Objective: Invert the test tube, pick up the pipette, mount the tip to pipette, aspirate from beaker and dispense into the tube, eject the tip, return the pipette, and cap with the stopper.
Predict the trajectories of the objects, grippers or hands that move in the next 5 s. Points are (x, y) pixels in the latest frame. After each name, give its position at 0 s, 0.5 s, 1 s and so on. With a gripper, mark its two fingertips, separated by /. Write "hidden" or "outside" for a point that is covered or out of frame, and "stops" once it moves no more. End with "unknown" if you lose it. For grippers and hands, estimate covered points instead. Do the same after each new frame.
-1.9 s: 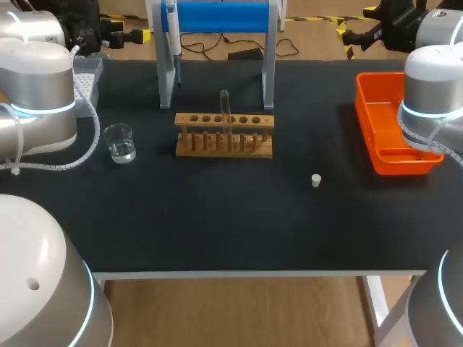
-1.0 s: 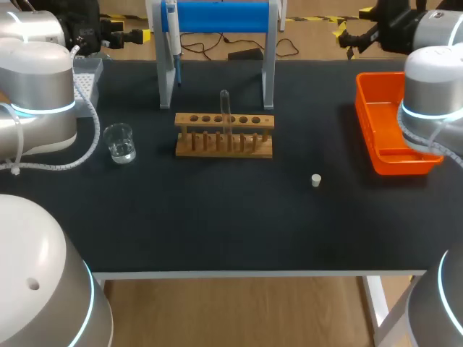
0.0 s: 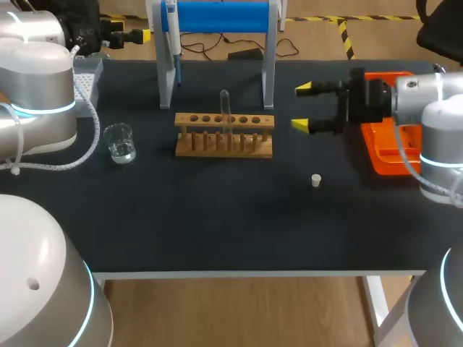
robot's left gripper: (125, 25)/(148, 32) (128, 24)/(151, 33) (152, 57)/(170, 78) (154, 93)/(170, 116) stops
robot's right gripper: (290, 122)/(293, 94) (289, 122)/(292, 94) (289, 122)/(292, 94) (289, 122)/(292, 94) (289, 122)/(292, 94) (286, 121)/(288, 93) (261, 111)/(260, 85) (238, 113)/(232, 88) (230, 118)/(220, 94) (222, 120)/(214, 96) (220, 114)/(216, 101)

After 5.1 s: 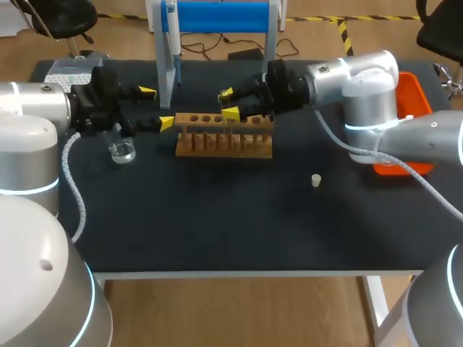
clear glass test tube: (227, 118) (228, 117) (229, 117) (230, 114) (230, 111) (231, 106) (232, 101) (235, 97) (241, 96) stops
robot's right gripper: (219, 113)/(216, 101) (217, 111)/(216, 105) (218, 108)/(217, 102) (221, 105)/(220, 100) (220, 100)/(219, 95) (221, 93)/(220, 88) (222, 87)/(221, 82) (223, 80)/(222, 74) (230, 79)/(230, 74) (231, 78)/(231, 74) (235, 63)/(234, 63)

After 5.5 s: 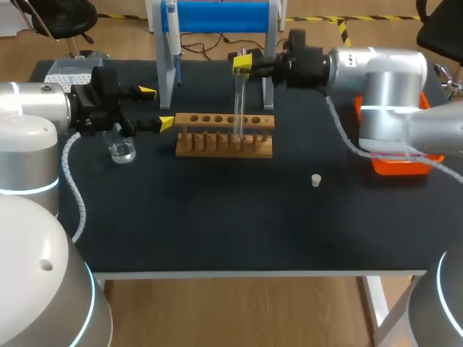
clear glass test tube: (239, 96) (248, 98) (252, 99) stops
robot's left gripper: (156, 95)/(172, 118) (156, 95)/(172, 118) (156, 95)/(172, 118) (156, 95)/(172, 118) (156, 95)/(172, 118) (178, 92)/(190, 126) (183, 87)/(193, 129) (194, 90)/(201, 131) (215, 93)/(214, 130) (231, 99)/(228, 132) (249, 98)/(245, 129)
robot's right gripper: (231, 62)/(230, 67) (232, 75)/(231, 82) (236, 73)/(236, 81) stops

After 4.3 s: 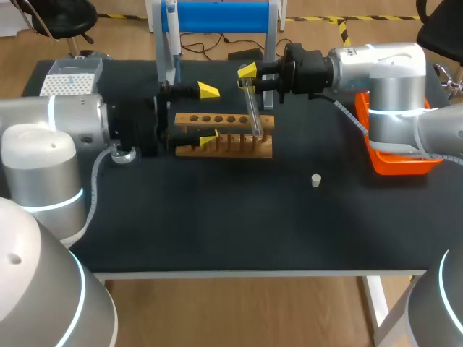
robot's left gripper: (220, 98)/(218, 133) (243, 101)/(239, 133) (260, 98)/(256, 129) (265, 101)/(261, 131) (267, 104)/(263, 135) (271, 110)/(268, 131) (269, 118)/(268, 125) stops
robot's right gripper: (236, 75)/(235, 82) (236, 75)/(235, 82) (236, 75)/(235, 82) (236, 75)/(235, 82) (236, 75)/(235, 82) (236, 75)/(235, 82) (236, 75)/(235, 82) (236, 69)/(235, 88) (241, 67)/(241, 92) (261, 71)/(262, 80) (260, 103)/(264, 93)

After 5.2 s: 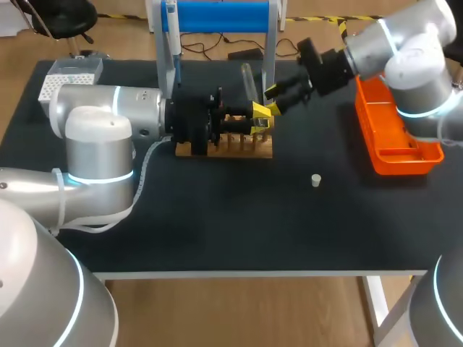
clear glass test tube: (253, 98) (253, 98) (253, 98) (253, 98) (253, 98) (258, 85) (253, 87) (253, 89) (241, 81) (236, 81) (233, 83)
robot's left gripper: (271, 117)/(270, 124) (271, 117)/(270, 124) (271, 117)/(270, 124) (271, 117)/(270, 124) (271, 117)/(270, 124) (273, 86)/(274, 95) (266, 76)/(267, 86) (266, 76)/(267, 86) (250, 58)/(252, 67) (248, 53)/(251, 59) (241, 55)/(244, 61)
robot's right gripper: (261, 113)/(262, 99) (257, 116)/(251, 99) (260, 123)/(251, 102) (259, 126)/(252, 104) stops

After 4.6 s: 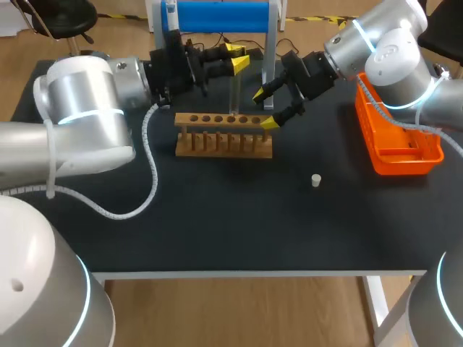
clear glass test tube: (236, 82) (233, 83) (230, 84) (227, 85) (229, 87) (230, 89) (230, 92) (231, 95) (231, 98) (230, 100) (230, 102)
robot's left gripper: (246, 50)/(248, 56) (240, 56)/(243, 62) (237, 52)/(238, 58) (237, 54)/(239, 60) (240, 58)/(242, 64) (242, 64)/(243, 70) (239, 69)/(240, 74) (241, 73)/(241, 79) (242, 75)/(242, 81) (240, 78)/(241, 83) (240, 81)/(240, 86)

